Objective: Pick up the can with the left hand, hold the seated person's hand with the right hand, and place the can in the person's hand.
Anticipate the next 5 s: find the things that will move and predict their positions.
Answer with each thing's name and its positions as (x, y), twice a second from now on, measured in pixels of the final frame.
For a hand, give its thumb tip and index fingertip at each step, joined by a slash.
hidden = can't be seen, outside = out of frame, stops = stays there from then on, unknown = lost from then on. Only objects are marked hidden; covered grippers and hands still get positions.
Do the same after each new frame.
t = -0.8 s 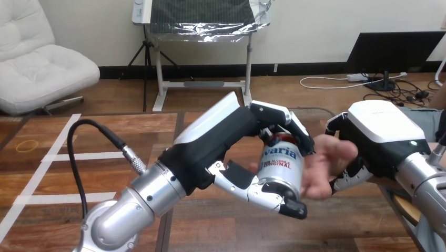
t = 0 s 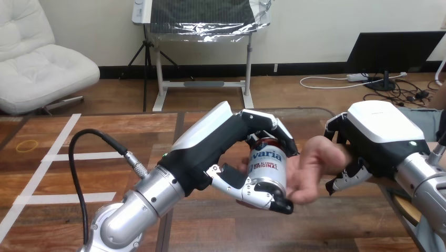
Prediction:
silver and red Bavaria can: (268, 169) (265, 164) (263, 162) (262, 162) (261, 163) (259, 166) (259, 169) (263, 170) (267, 171) stops
left robot hand: (291, 209)/(295, 154) (289, 202)/(292, 149) (288, 198)/(290, 147) (287, 198)/(290, 147) (287, 199)/(290, 148) (281, 206)/(295, 148) (274, 214)/(295, 134) (263, 218)/(285, 131) (251, 221)/(272, 131) (236, 211)/(254, 123) (218, 200)/(228, 114)
right robot hand: (328, 192)/(327, 143) (327, 193)/(326, 144) (327, 193)/(325, 145) (327, 193)/(325, 146) (328, 194)/(325, 146) (331, 196)/(324, 147) (338, 198)/(323, 140) (345, 200)/(327, 136) (350, 201)/(331, 133) (355, 201)/(336, 131) (362, 204)/(342, 133)
person's hand: (289, 198)/(238, 200) (276, 182)/(240, 196) (269, 171)/(240, 193) (268, 170)/(239, 192) (267, 168)/(239, 191) (263, 172)/(236, 194) (262, 168)/(238, 192) (265, 170)/(240, 191) (270, 174)/(242, 190) (271, 175)/(244, 189) (271, 172)/(243, 186)

